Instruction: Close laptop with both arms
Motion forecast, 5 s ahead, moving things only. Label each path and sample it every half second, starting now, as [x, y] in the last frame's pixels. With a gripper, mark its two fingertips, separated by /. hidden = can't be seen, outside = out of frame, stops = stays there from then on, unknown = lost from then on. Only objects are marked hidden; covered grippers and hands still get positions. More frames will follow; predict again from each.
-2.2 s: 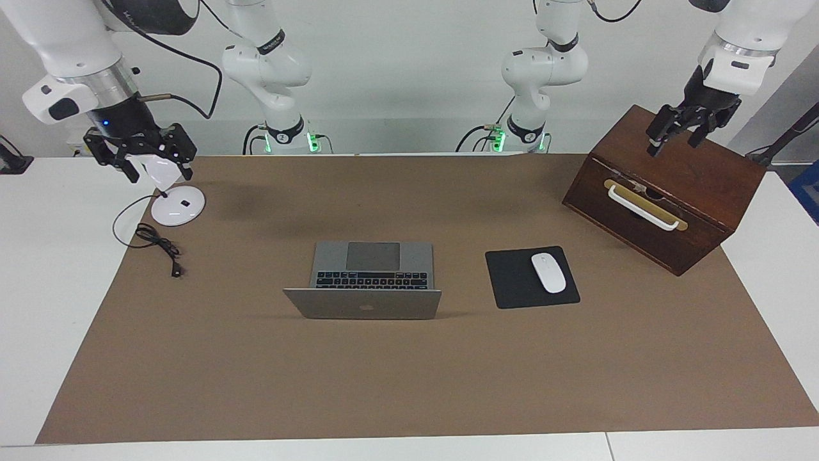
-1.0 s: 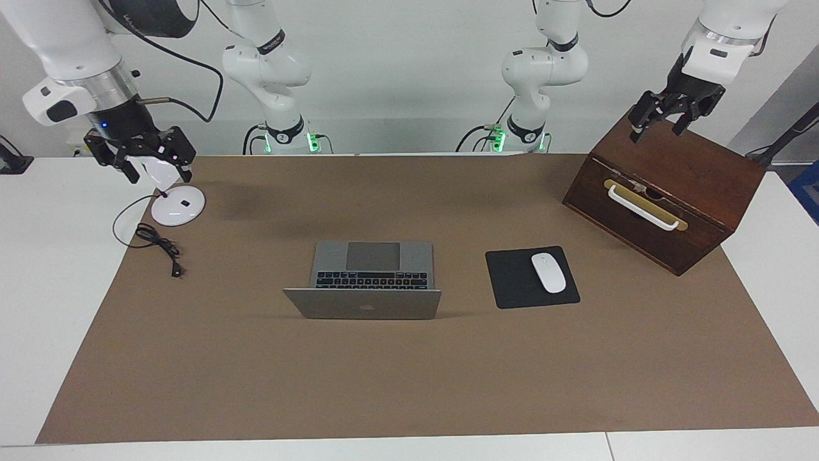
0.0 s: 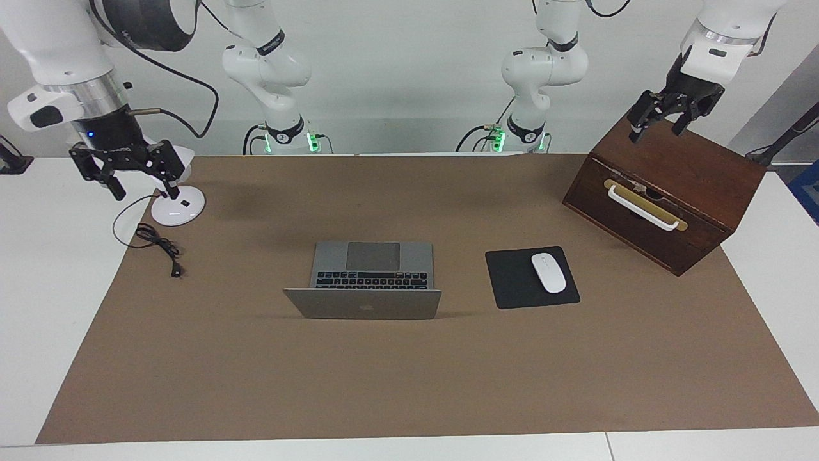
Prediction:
robot's left gripper: [637, 139]/[676, 131] [637, 139]/[676, 131] [639, 140]/[679, 133] [644, 144]/[676, 137] [660, 154]/[660, 154] [654, 156]/[654, 156] [636, 163]/[637, 163] [599, 187]/[599, 186] [552, 206]/[552, 206] [508, 215]/[508, 215] [471, 234]/[471, 234]
robot's right gripper: [123, 198]/[173, 197] [110, 249]/[161, 248] [103, 277]/[150, 276] [108, 291]/[140, 290] [130, 305]/[130, 305] [139, 316]/[139, 315] [226, 322]/[227, 322] [282, 313]/[282, 313] [301, 299]/[302, 299] stops

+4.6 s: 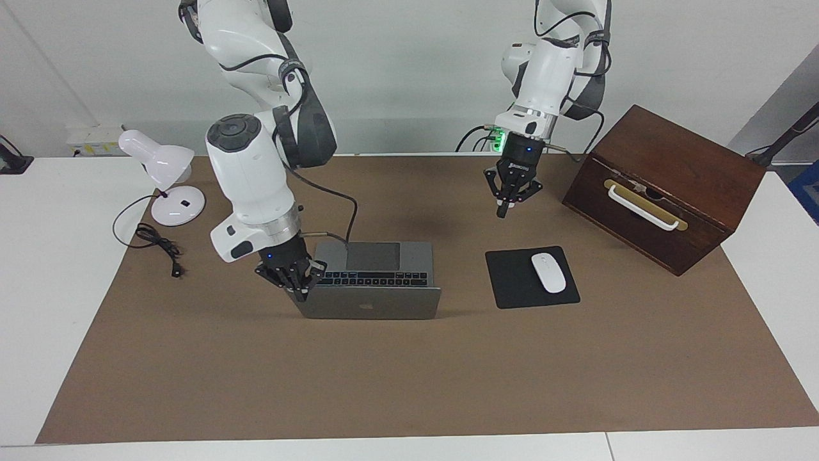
robot's left gripper: [501, 217]/[501, 217] [467, 236]/[468, 236] [452, 243]/[453, 243] [439, 251]/[439, 252] [427, 256]/[427, 256] stops
robot's right gripper: [302, 298]/[302, 298] [302, 297]/[302, 298] [302, 297]/[302, 297] [303, 291]/[303, 291] [304, 286]/[304, 286] [304, 284]/[305, 284] [311, 263]/[312, 263] [312, 247]/[312, 247] [314, 247]/[314, 247] [319, 251]/[319, 251] [321, 253]/[321, 253]

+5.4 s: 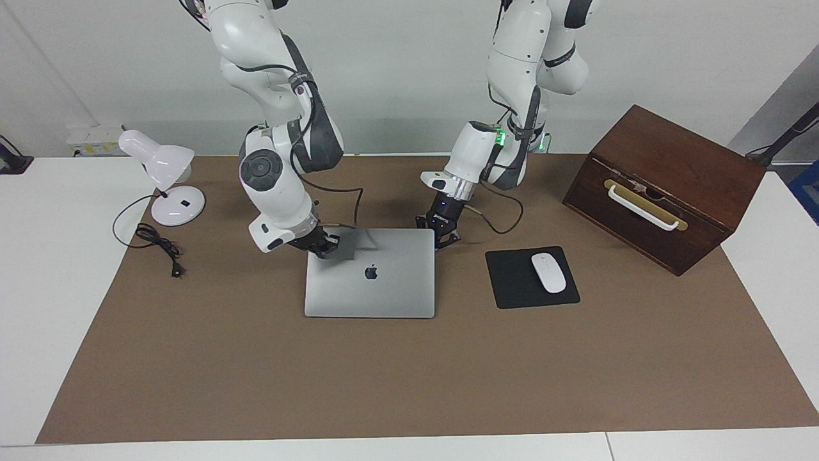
robot's left gripper: [425, 259]/[425, 260] [425, 259]/[425, 260] [425, 260]/[425, 260] [425, 260]/[425, 260] [425, 260]/[425, 260] [428, 261]/[428, 261] [434, 263]/[434, 263] [452, 249]/[452, 249] [495, 193]/[495, 194] [543, 163]/[557, 168] [590, 155]/[632, 161]
robot's right gripper: [321, 256]/[322, 256] [322, 259]/[322, 259] [322, 259]/[323, 259] [323, 259]/[324, 259] [304, 257]/[304, 257] [221, 242]/[234, 242] [162, 220]/[209, 219] [146, 190]/[196, 189] [160, 178]/[209, 176] [173, 178]/[223, 175] [173, 175]/[224, 171]

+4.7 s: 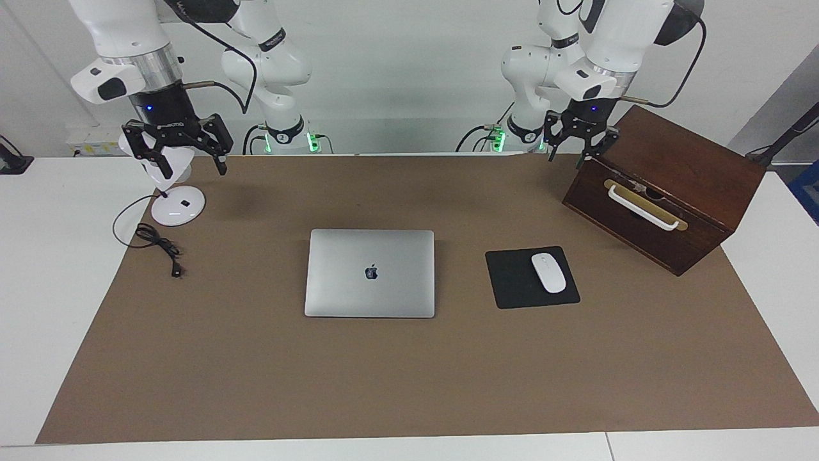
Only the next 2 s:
robot's left gripper: [554, 159]/[579, 166] [609, 155]/[651, 158] [631, 144]/[674, 147] [630, 168]/[672, 168] [627, 169]/[669, 168]

